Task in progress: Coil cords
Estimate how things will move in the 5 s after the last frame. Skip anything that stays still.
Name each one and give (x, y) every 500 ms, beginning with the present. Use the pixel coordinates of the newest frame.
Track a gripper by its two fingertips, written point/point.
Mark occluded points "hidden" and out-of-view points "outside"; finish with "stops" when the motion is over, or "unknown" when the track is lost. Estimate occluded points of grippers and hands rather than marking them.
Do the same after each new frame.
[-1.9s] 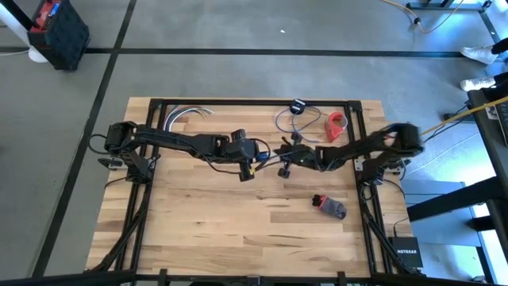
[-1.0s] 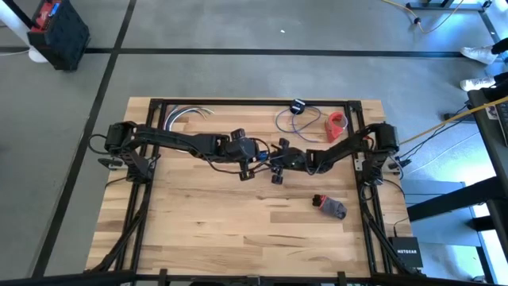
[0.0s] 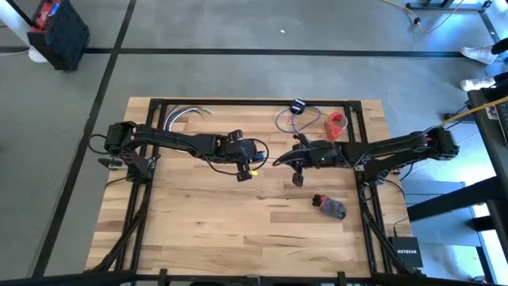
robot's left gripper: (251, 155)/(251, 155) (253, 155)/(253, 155) (254, 155)/(254, 155) (255, 154)/(255, 154) (256, 151)/(257, 151) (256, 153)/(256, 153) (253, 154)/(253, 154) (252, 154)/(252, 157) (242, 161)/(242, 166) (254, 157)/(255, 163) (254, 161)/(255, 165)
robot's right gripper: (278, 160)/(278, 160) (272, 164)/(272, 164) (262, 157)/(262, 157) (254, 160)/(254, 158) (256, 168)/(256, 161) (258, 168)/(259, 160) (259, 174)/(259, 167) (260, 177)/(260, 170) stops

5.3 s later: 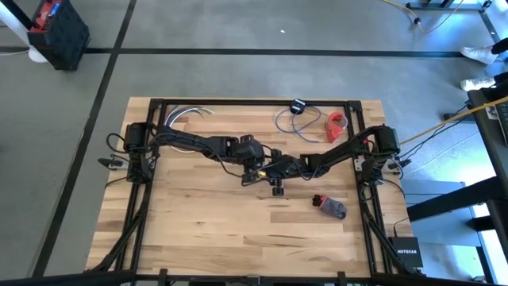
thin pale blue wire: hidden hidden hidden hidden hidden hidden hidden (267, 164) (277, 167) (284, 173) (286, 178)
gray and red power tool: (330, 207) (330, 207) (330, 207) (330, 207) (330, 207) (330, 207) (330, 207) (330, 207) (337, 209) (346, 215) (348, 217)
robot's right gripper: (260, 178)/(260, 171) (261, 178)/(261, 171) (261, 178)/(261, 171) (280, 185)/(280, 177) (266, 165)/(268, 157) (263, 165)/(264, 158) (259, 164)/(260, 157) (262, 161)/(262, 160) (292, 173)/(292, 173) (309, 183)/(309, 181) (275, 164)/(277, 156)

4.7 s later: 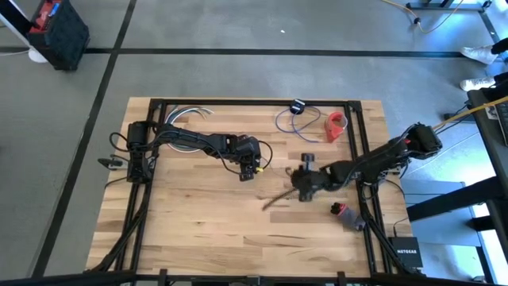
thin pale blue wire: (284, 175) (288, 180) (290, 182) (291, 182) (299, 190) (304, 197) (302, 192) (301, 188) (304, 190) (302, 185) (302, 185)
robot's right gripper: (294, 178)/(294, 173) (268, 158)/(271, 150) (261, 158)/(263, 151) (270, 160)/(270, 160) (291, 173)/(291, 173) (312, 185)/(312, 184) (271, 173)/(272, 165) (288, 178)/(288, 170) (262, 174)/(263, 165) (259, 169)/(261, 161) (261, 167)/(261, 166)

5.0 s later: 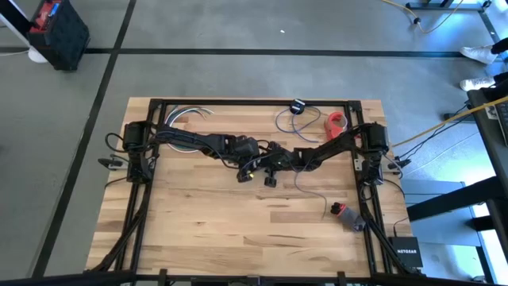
thin pale blue wire: (302, 185) (303, 188) (306, 187) (310, 184) (314, 182) (316, 180) (317, 179) (320, 183) (325, 187) stops
robot's right gripper: (261, 167)/(261, 166) (271, 170)/(271, 170) (293, 173)/(293, 173) (317, 179)/(317, 179) (280, 175)/(281, 167) (267, 162)/(268, 154) (267, 160)/(267, 160) (287, 171)/(287, 171) (315, 189)/(315, 189) (296, 185)/(296, 178) (273, 177)/(273, 166)

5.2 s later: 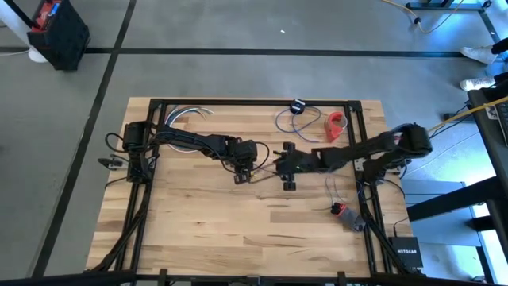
robot's right gripper: (274, 173)/(274, 163) (273, 175)/(273, 170) (287, 175)/(286, 175) (313, 188)/(313, 188) (285, 185)/(284, 178) (264, 170)/(266, 161) (263, 170)/(265, 163) (271, 170)/(271, 169) (299, 181)/(299, 181) (311, 186)/(311, 184) (278, 184)/(279, 174)

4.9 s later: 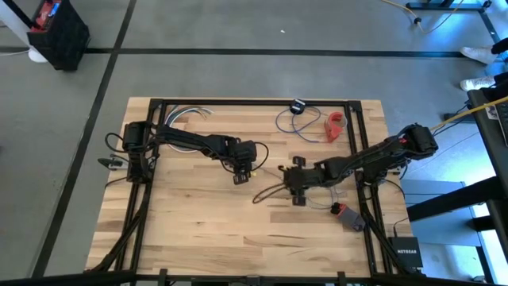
black spool of blue wire: hidden hidden hidden hidden hidden hidden hidden hidden (251, 170) (260, 181) (259, 182)
robot's left gripper: (245, 165)/(245, 165) (245, 165)/(245, 165) (246, 165)/(246, 165) (245, 165)/(245, 165) (245, 165)/(245, 165) (245, 165)/(245, 165) (245, 165)/(245, 165) (245, 165)/(245, 165) (245, 165)/(245, 165) (250, 164)/(250, 165) (261, 177)/(261, 177)
robot's right gripper: (287, 188)/(287, 180) (264, 174)/(266, 166) (267, 168)/(267, 168) (294, 181)/(294, 181) (313, 186)/(313, 186) (279, 178)/(280, 171) (277, 161)/(279, 155) (281, 160)/(281, 160) (309, 175)/(309, 175) (316, 178)/(316, 177) (311, 179)/(311, 178)

